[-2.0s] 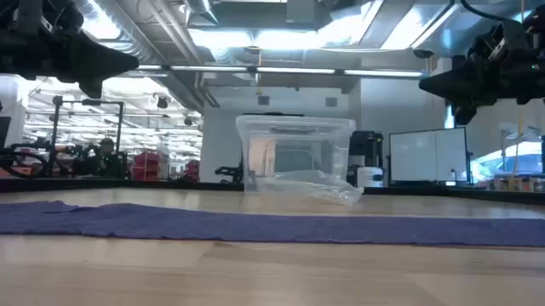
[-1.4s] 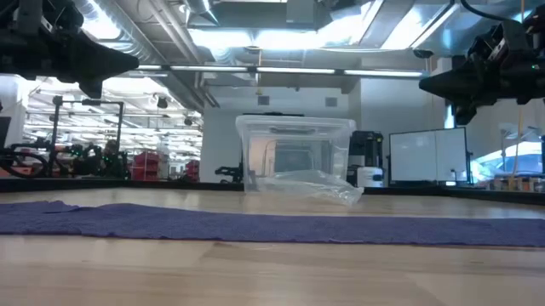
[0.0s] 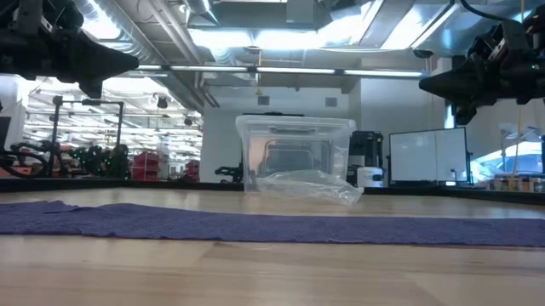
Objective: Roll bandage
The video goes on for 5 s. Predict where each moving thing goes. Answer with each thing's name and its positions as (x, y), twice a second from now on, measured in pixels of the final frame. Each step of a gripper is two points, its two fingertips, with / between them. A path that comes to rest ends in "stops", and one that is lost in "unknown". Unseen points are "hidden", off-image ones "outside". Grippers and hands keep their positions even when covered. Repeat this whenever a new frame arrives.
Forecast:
robot's left gripper: (140, 66)/(140, 66) (140, 66)/(140, 66) (140, 66)/(140, 66) (137, 22)/(137, 22) (155, 18)/(155, 18) (184, 58)/(184, 58) (186, 61)/(186, 60) (186, 63)/(186, 63) (187, 64)/(187, 64) stops
robot's right gripper: (420, 89)/(420, 89) (420, 89)/(420, 89) (419, 82)/(419, 83) (420, 57)/(420, 58) (410, 32)/(410, 33) (473, 42)/(473, 43) outside outside outside outside outside

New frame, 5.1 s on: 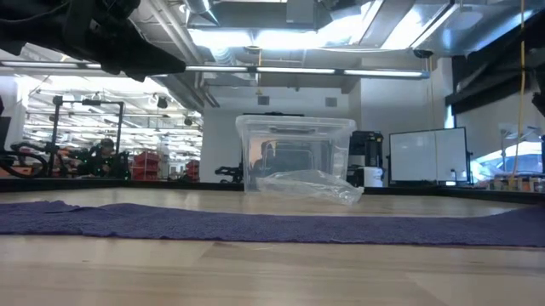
purple bandage: (278, 226) (341, 204) (314, 197) (287, 190) (260, 183) (261, 181) (261, 181) (261, 180) (261, 181) (256, 186) (256, 190)
robot's left gripper: (186, 68)/(186, 68) (211, 28)/(211, 28) (272, 41)/(273, 38) (312, 51)/(312, 43) (322, 27)/(322, 22) (330, 29)/(328, 27) (329, 34)/(324, 38) (325, 25)/(320, 30) (328, 35)/(321, 38) (324, 72)/(322, 73) (325, 82)/(322, 83)
robot's right gripper: outside (474, 83)/(470, 86) (346, 94)/(344, 94) (355, 94)/(352, 96) (365, 89)/(360, 91) (364, 86)/(359, 89) (365, 87)/(360, 90) (361, 83)/(356, 86) (357, 87)/(353, 89) (348, 97)/(346, 100) (349, 112)/(346, 115)

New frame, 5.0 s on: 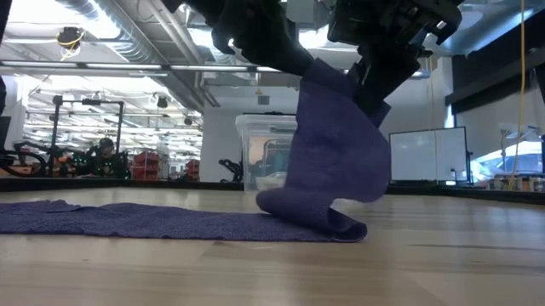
purple bandage: (256, 190) (257, 181) (256, 172) (249, 158) (243, 144) (243, 142) (238, 144) (223, 141) (243, 132) (247, 139) (263, 130)
robot's left gripper: (325, 82)/(322, 83) (329, 76)/(328, 76) (311, 11)/(311, 11) outside outside outside outside outside outside outside outside
robot's right gripper: (349, 112)/(346, 115) (352, 109)/(348, 114) (398, 57)/(389, 73) (370, 8)/(365, 30) outside/(337, 13) (331, 24)/(331, 25) (326, 19)/(326, 22) (376, 27)/(369, 41) (334, 39)/(331, 60) (310, 77)/(317, 86) (290, 58)/(293, 70)

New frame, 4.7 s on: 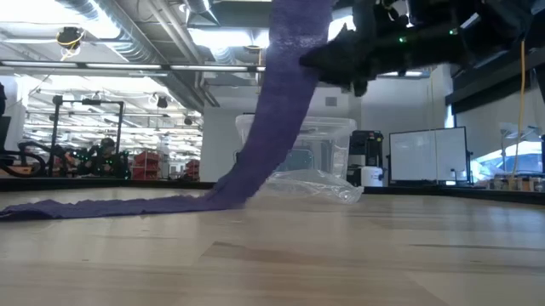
purple bandage: (250, 140) (273, 123) (296, 106) (319, 89) (322, 70) (325, 50) (317, 54) (303, 86) (297, 129) (296, 146) (297, 144)
robot's left gripper: outside outside outside outside outside outside outside (279, 23)/(279, 23) (284, 87)/(284, 86) (284, 99)/(284, 99) (286, 92)/(287, 92)
robot's right gripper: (300, 61)/(304, 73) (284, 50)/(286, 59) outside outside outside outside outside (278, 45)/(285, 54) (292, 83)/(298, 104) (324, 56)/(318, 85) (318, 86)/(313, 93)

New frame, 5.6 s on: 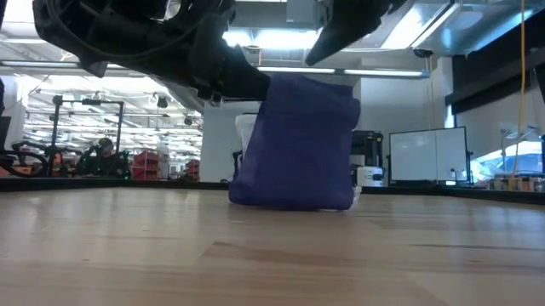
purple bandage: (298, 142) (299, 142) (300, 141) (306, 124) (309, 106) (308, 107) (311, 127) (322, 89) (336, 90) (346, 94) (346, 95)
robot's left gripper: (286, 94)/(286, 94) (285, 96)/(285, 96) (287, 89)/(287, 89) (287, 89)/(287, 89) (284, 99)/(284, 99) (279, 107)/(279, 107) (285, 64)/(285, 64) outside outside stops
robot's right gripper: (309, 65)/(309, 65) (322, 60)/(321, 62) (331, 85)/(326, 91) (327, 63)/(327, 64) (323, 43)/(322, 43) (329, 52)/(329, 52) (352, 86)/(355, 89) (368, 39)/(365, 50) (369, 66)/(366, 78) (379, 83)/(372, 89) (385, 96)/(380, 99)

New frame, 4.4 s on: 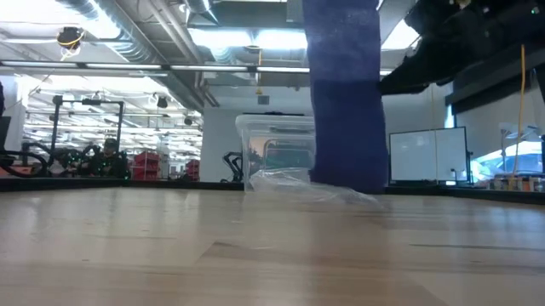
purple bandage: (347, 94) (346, 95) (347, 93) (349, 73) (335, 86) (324, 103) (323, 105) (323, 104) (334, 96) (323, 41) (331, 19)
robot's left gripper: outside outside outside outside outside outside outside outside outside (266, 7)/(266, 7) (279, 15)/(279, 15)
robot's right gripper: (378, 85)/(372, 92) (386, 93)/(380, 96) (379, 95)/(379, 95) (387, 133)/(387, 133) (382, 104)/(382, 109) (350, 10)/(345, 35) (319, 32)/(318, 49) (302, 40)/(302, 42) outside outside outside

